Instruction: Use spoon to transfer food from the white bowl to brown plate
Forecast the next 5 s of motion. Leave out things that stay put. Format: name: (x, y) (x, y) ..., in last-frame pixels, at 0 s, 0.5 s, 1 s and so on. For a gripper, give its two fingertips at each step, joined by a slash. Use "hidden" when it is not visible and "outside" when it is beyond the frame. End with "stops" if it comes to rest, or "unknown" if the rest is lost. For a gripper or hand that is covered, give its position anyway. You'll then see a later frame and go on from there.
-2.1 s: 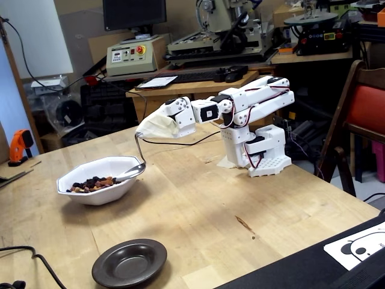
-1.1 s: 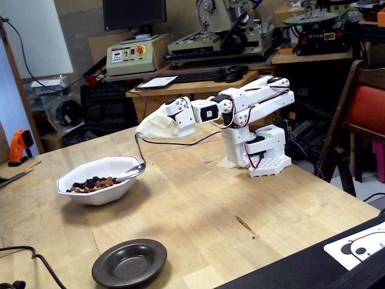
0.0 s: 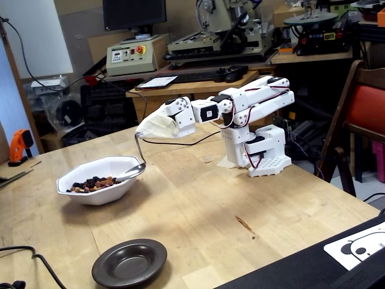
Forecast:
bent metal spoon: (136, 164) (136, 164) (136, 164) (136, 162) (136, 160) (134, 155) (122, 134) (105, 136) (88, 129) (99, 138) (111, 145)
white taped gripper: (137, 132)/(139, 136) (137, 132)/(139, 136) (137, 132)/(139, 136) (136, 130)/(138, 134) (134, 128)/(136, 132) (131, 122)/(133, 127) (121, 102)/(123, 107) (105, 105)/(107, 110) (95, 99)/(96, 104) (102, 113)/(104, 118) (111, 122)/(112, 127)

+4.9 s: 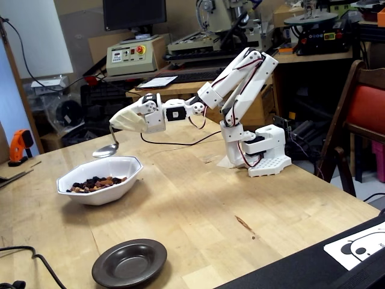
bent metal spoon: (110, 144) (112, 146) (117, 150) (124, 159) (125, 162) (124, 167) (112, 163) (92, 152) (99, 153) (111, 164) (111, 166)
white taped gripper: (110, 121)/(112, 126) (112, 125)/(114, 129) (116, 131)/(118, 135) (122, 139)/(125, 143) (123, 140)/(125, 145) (120, 145)/(123, 149) (109, 142)/(111, 146) (92, 132)/(94, 136) (98, 138)/(100, 141) (109, 149)/(111, 152) (110, 152)/(112, 156)

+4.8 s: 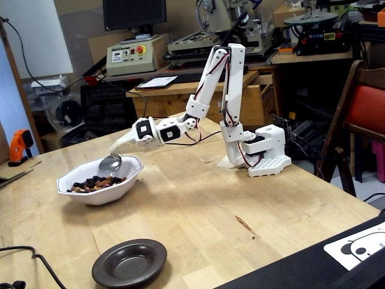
bent metal spoon: (111, 163) (111, 170) (110, 175) (109, 174) (110, 175) (111, 176) (112, 177) (113, 179) (114, 179) (106, 177) (94, 177)
spoonful of nuts and dried fruit: (101, 184) (101, 184) (100, 185) (100, 185) (99, 186) (99, 186) (98, 186) (98, 186) (97, 185) (93, 184) (85, 184)
dark dried berry: (86, 187) (86, 187) (86, 187) (86, 187) (86, 187) (86, 187) (86, 187) (86, 187) (86, 187) (84, 192) (96, 214)
white taped gripper: (109, 149)/(111, 153) (111, 157)/(112, 160) (112, 163)/(114, 167) (112, 163)/(114, 167) (112, 164)/(114, 167) (112, 164)/(114, 168) (112, 164)/(114, 168) (112, 165)/(115, 168) (112, 163)/(114, 167) (104, 157)/(106, 162) (94, 152)/(96, 156)

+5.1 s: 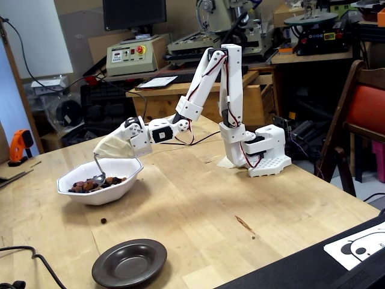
bent metal spoon: (94, 177) (90, 173) (80, 149) (80, 148) (84, 151) (92, 159) (100, 166) (113, 172) (132, 178) (143, 183) (140, 196)
spoonful of nuts and dried fruit: (85, 185) (82, 182) (69, 157) (70, 155) (74, 158) (83, 167) (91, 176) (104, 182) (125, 189) (137, 195) (134, 208)
white taped gripper: (94, 152)/(96, 157) (92, 146)/(94, 151) (88, 123)/(90, 128) (88, 122)/(90, 127) (91, 123)/(92, 128) (98, 128)/(100, 133) (105, 132)/(107, 137) (117, 136)/(119, 141) (136, 139)/(138, 144) (146, 143)/(149, 148) (142, 155)/(144, 160)

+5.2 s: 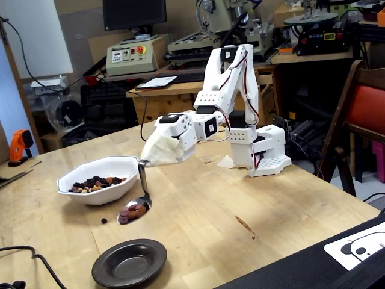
bent metal spoon: (138, 202) (138, 208) (137, 215) (134, 219) (128, 218) (122, 215) (115, 211) (108, 206) (112, 192) (117, 179) (120, 166)
spoonful of nuts and dried fruit: (133, 213) (132, 220) (132, 227) (129, 231) (122, 230) (116, 227) (118, 237) (132, 266) stops
white taped gripper: (140, 160)/(143, 164) (139, 167)/(141, 172) (137, 175)/(140, 180) (135, 179)/(137, 184) (132, 178)/(134, 183) (131, 178)/(133, 183) (129, 178)/(133, 182) (128, 177)/(132, 181) (128, 160)/(132, 165) (129, 144)/(131, 149) (126, 129)/(129, 134)

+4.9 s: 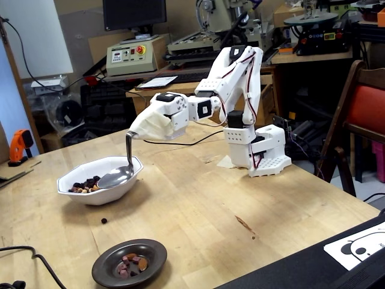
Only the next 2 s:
bent metal spoon: (121, 168) (119, 160) (121, 156) (126, 146) (129, 145)
white taped gripper: (129, 131)/(131, 135) (120, 126)/(123, 131) (121, 125)/(124, 130) (132, 114)/(134, 119) (135, 114)/(137, 119)

